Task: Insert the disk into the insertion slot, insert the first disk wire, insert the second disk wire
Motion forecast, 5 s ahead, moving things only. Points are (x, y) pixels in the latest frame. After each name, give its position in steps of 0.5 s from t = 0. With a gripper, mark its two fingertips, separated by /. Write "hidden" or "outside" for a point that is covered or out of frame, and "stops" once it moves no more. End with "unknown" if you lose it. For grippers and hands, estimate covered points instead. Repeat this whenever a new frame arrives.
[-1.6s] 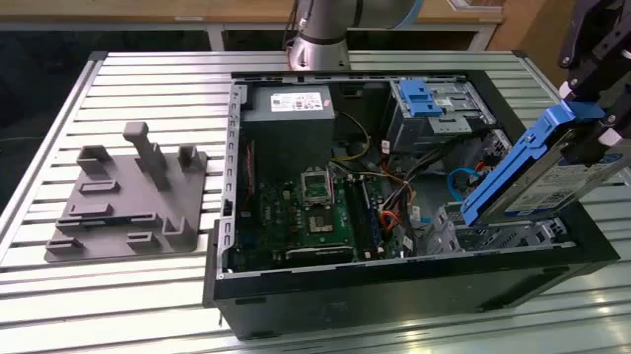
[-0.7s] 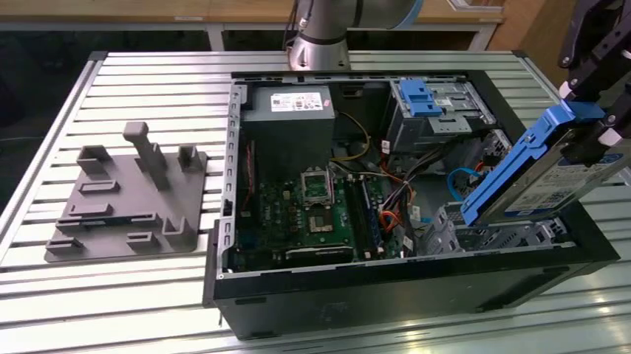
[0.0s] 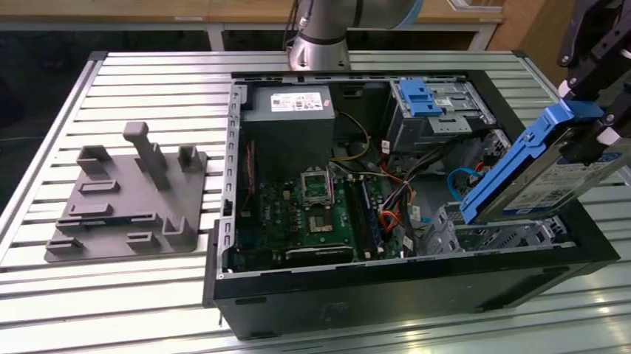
hard disk in blue caddy: (554, 164) (551, 158) (548, 153) (550, 153) (552, 153) (554, 153) (554, 153) (551, 151) (548, 149) stops
gripper: (552, 130)/(571, 155) (547, 124)/(565, 148) (545, 120)/(562, 145) (546, 120)/(563, 145) (549, 120)/(566, 145) (550, 120)/(567, 145) (550, 120)/(567, 145) (547, 119)/(564, 143) (544, 116)/(560, 140) (541, 116)/(557, 140) (540, 117)/(555, 140)

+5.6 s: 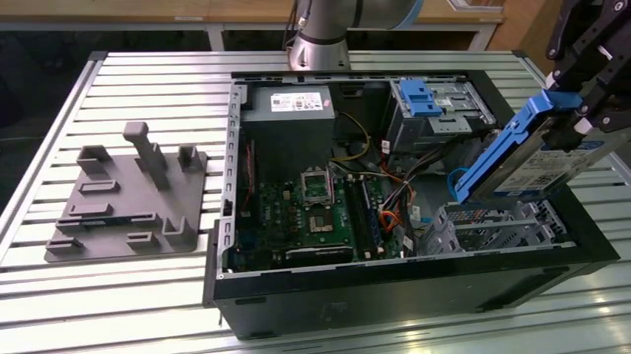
hard disk in blue caddy: (543, 150) (542, 152) (541, 153) (541, 154) (541, 154) (540, 155) (539, 157) (537, 158) stops
gripper: (538, 119)/(553, 142) (537, 121)/(551, 144) (537, 122)/(551, 145) (537, 123)/(551, 146) (537, 123)/(551, 147) (536, 125)/(550, 148) (535, 127)/(549, 150) (533, 129)/(547, 152) (533, 131)/(546, 154) stops

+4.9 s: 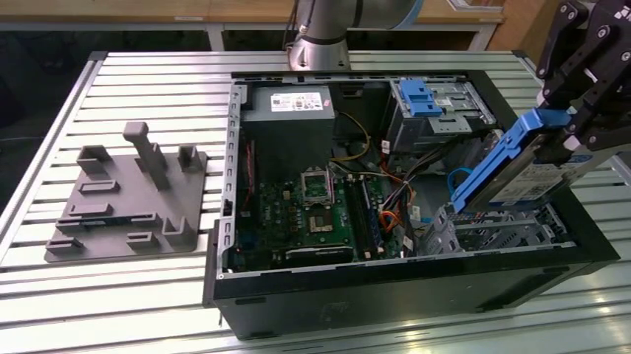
hard disk in blue caddy: (535, 161) (534, 164) (534, 165) (532, 166) (531, 168) (529, 169) (527, 170) (525, 172) (523, 176) (520, 180) (517, 183)
gripper: (530, 134)/(544, 157) (529, 137)/(543, 160) (528, 139)/(541, 162) (526, 141)/(540, 164) (525, 143)/(538, 165) (523, 144)/(536, 166) (521, 145)/(534, 167) (519, 147)/(532, 169) (516, 150)/(529, 172) (514, 154)/(526, 176) (510, 158)/(522, 180)

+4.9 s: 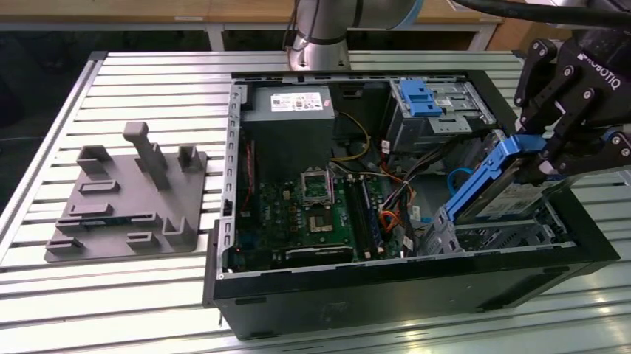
hard disk in blue caddy: (518, 182) (514, 187) (510, 192) (505, 199) (503, 201) (488, 219) (469, 241) stops
gripper: (511, 157)/(523, 179) (507, 162)/(519, 184) (503, 168)/(514, 190) (498, 174)/(509, 195) (495, 177)/(506, 199) (493, 172)/(509, 204) (492, 170)/(511, 206) stops

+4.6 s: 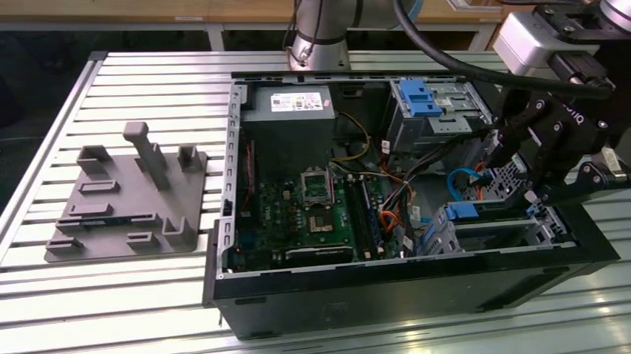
gripper: (492, 170)/(511, 206) (493, 175)/(515, 210) (497, 182)/(521, 215) (499, 184)/(526, 216) (490, 171)/(515, 198) (480, 157)/(504, 182) (477, 147)/(499, 170) (486, 144)/(508, 165) (497, 141)/(520, 162) (496, 141)/(518, 162) (493, 142)/(512, 162)

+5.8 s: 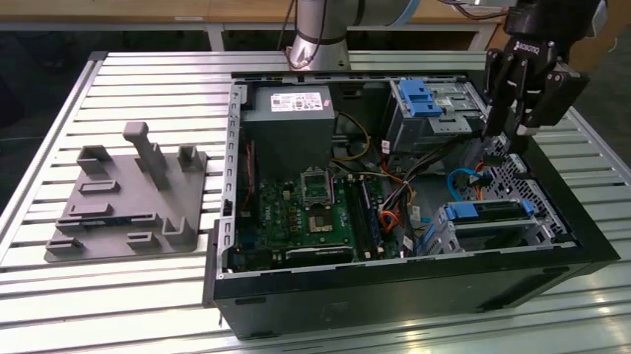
gripper: (491, 138)/(511, 154) (490, 141)/(509, 156) (488, 145)/(506, 159) (489, 150)/(501, 160) (489, 152)/(501, 163) (489, 154)/(501, 165) (489, 156)/(501, 166) (489, 157)/(502, 168) stops

